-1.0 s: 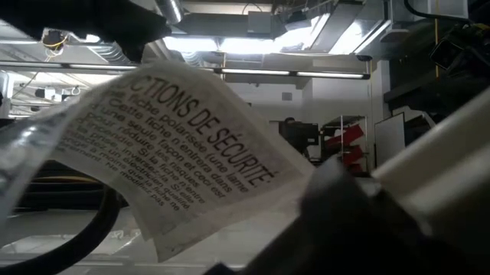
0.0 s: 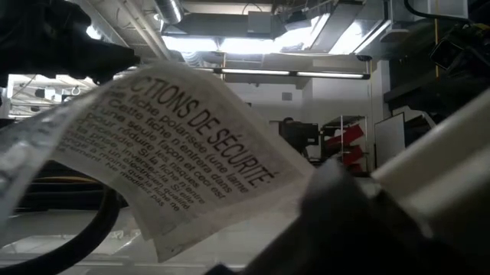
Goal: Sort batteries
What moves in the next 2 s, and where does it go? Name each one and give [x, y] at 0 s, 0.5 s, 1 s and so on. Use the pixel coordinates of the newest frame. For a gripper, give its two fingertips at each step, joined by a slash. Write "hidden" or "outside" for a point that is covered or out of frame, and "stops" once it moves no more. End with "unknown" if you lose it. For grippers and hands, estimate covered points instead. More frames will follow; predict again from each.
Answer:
robot's left gripper: [138, 58]/[133, 53] [130, 62]/[126, 57] [132, 72]/[130, 67] stops

